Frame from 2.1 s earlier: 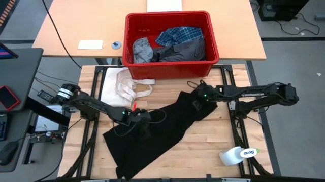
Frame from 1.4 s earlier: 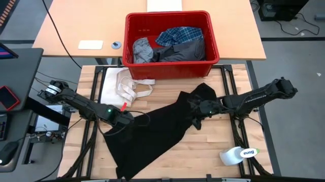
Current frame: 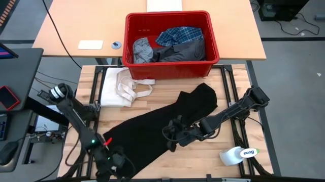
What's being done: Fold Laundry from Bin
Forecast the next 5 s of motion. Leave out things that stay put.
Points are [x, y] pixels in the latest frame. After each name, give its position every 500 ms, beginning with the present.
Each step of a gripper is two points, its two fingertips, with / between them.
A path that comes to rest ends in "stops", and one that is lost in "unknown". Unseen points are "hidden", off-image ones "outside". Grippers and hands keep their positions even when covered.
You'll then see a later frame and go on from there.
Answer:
black garment: [156, 131] [156, 131] [156, 131] [158, 130] [163, 127] [164, 126] [164, 126] [162, 127] stops
robot's left gripper: [122, 169]/[119, 176] [131, 178]/outside [129, 175]/[127, 181] [128, 177]/[128, 177] [142, 161]/[142, 161] [147, 155]/[147, 155] [138, 162]/[138, 163] [130, 169]/[130, 169] stops
robot's right gripper: [162, 133]/[164, 129] [167, 137]/[168, 133] [170, 139]/[172, 134] [171, 140]/[172, 136] [159, 149]/[159, 143] [149, 157]/[149, 149] [147, 152]/[148, 144] [144, 133]/[146, 126] [143, 140]/[143, 133] [144, 141]/[144, 139] [143, 143]/[143, 140]

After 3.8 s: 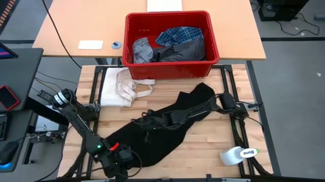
black garment: [160, 128] [160, 128] [160, 128] [161, 128] [164, 127] [167, 126] [170, 125] [174, 125] stops
robot's left gripper: [132, 167]/[132, 167] [130, 167]/[130, 167] [129, 168]/[129, 168] [129, 168]/[129, 168] [131, 168]/[131, 168] [143, 161]/[143, 161] [150, 154]/[150, 154] [151, 155]/[151, 155] [156, 151]/[156, 151] [159, 147]/[159, 147] [159, 142]/[159, 147]
robot's right gripper: [140, 132]/[141, 125] [144, 143]/[144, 138] [143, 141]/[143, 139] [146, 143]/[146, 142] [160, 140]/[160, 140] [172, 142]/[172, 141] [177, 137]/[178, 135] [175, 141]/[178, 132] [158, 155]/[160, 146] [156, 150]/[156, 149] [158, 151]/[158, 151]

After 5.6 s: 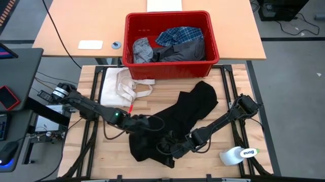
robot's left gripper: [145, 134]/[147, 140] [144, 131]/[147, 137] [138, 125]/[140, 129] [140, 128]/[140, 129] [142, 132]/[141, 133] [141, 131]/[137, 136] [140, 133]/[137, 137] [139, 134]/[139, 135] [138, 132]/[138, 132] [137, 132]/[137, 132] [138, 128]/[138, 128]
robot's right gripper: [159, 151]/[159, 151] [159, 150]/[159, 150] [159, 150]/[159, 150] [160, 150]/[161, 150] [160, 149]/[160, 149] [160, 148]/[160, 147] [160, 148]/[160, 147] [160, 147]/[160, 147] [163, 148]/[163, 147] stops

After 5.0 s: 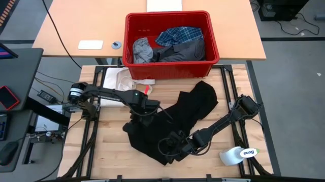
black garment: [174, 123] [176, 121] [179, 120] [180, 119] [181, 119] [181, 119] [181, 119] [181, 119] [181, 119] [181, 117] [180, 115]
robot's left gripper: [138, 128]/[138, 128] [146, 123]/[146, 124] [153, 117]/[153, 118] [161, 114]/[160, 115] [173, 106]/[171, 110] [163, 105]/[162, 109] [168, 109]/[167, 112] [169, 110]/[168, 115] [169, 110]/[169, 111] [164, 98]/[164, 98] [166, 96]/[167, 100]
robot's right gripper: [165, 147]/[165, 147] [175, 137]/[176, 137] [184, 138]/[184, 137] [189, 131]/[190, 131] [192, 131]/[194, 130] [197, 129]/[202, 126] [195, 130]/[201, 126] [192, 133]/[197, 130] stops

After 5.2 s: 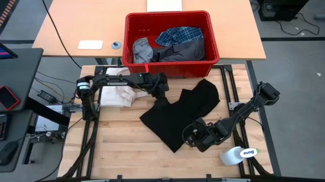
black garment: [180, 115] [180, 115] [180, 115] [180, 115] [180, 116] [180, 118] [180, 119] [182, 129] [181, 142] [187, 144] [191, 139]
robot's left gripper: [164, 97]/[165, 103] [143, 125]/[141, 130] [140, 119]/[137, 124] [144, 116]/[140, 122] [144, 118]/[143, 119] [143, 119]/[143, 119] [141, 115]/[141, 115] [146, 124]/[145, 124] [146, 132]/[145, 132] [166, 126]/[166, 126] [174, 115]/[174, 115]
robot's right gripper: [190, 136]/[195, 133] [176, 151]/[179, 146] [169, 147]/[172, 142] [169, 148]/[174, 141] [168, 150]/[174, 143] [170, 149]/[174, 143] [173, 151]/[173, 150] [178, 163]/[178, 162] [180, 174]/[180, 173] [198, 158]/[198, 158] [211, 144]/[211, 143]

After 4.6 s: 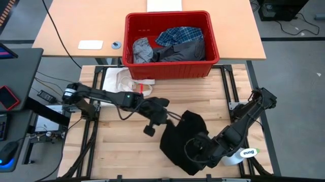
black garment: [188, 144] [191, 138] [193, 128] [193, 124] [193, 124] [193, 124] [193, 124] [193, 124] [189, 124] [185, 125] [186, 124]
robot's left gripper: [169, 122]/[169, 123] [176, 114]/[176, 114] [179, 102]/[179, 103] [175, 97]/[176, 100] [179, 98]/[179, 108] [179, 123]/[178, 133] [176, 124]/[177, 132] [182, 127]/[181, 135] [177, 129]/[177, 137] [175, 125]/[175, 131] [181, 114]/[183, 119]
robot's right gripper: [201, 158]/[201, 157] [211, 139]/[212, 139] [216, 126]/[217, 126] [213, 124]/[218, 122] [213, 122]/[219, 119] [199, 135]/[204, 131] [200, 134]/[205, 131] [198, 128]/[203, 125] [205, 128]/[210, 125] [204, 131]/[207, 125] [200, 124]/[204, 119]

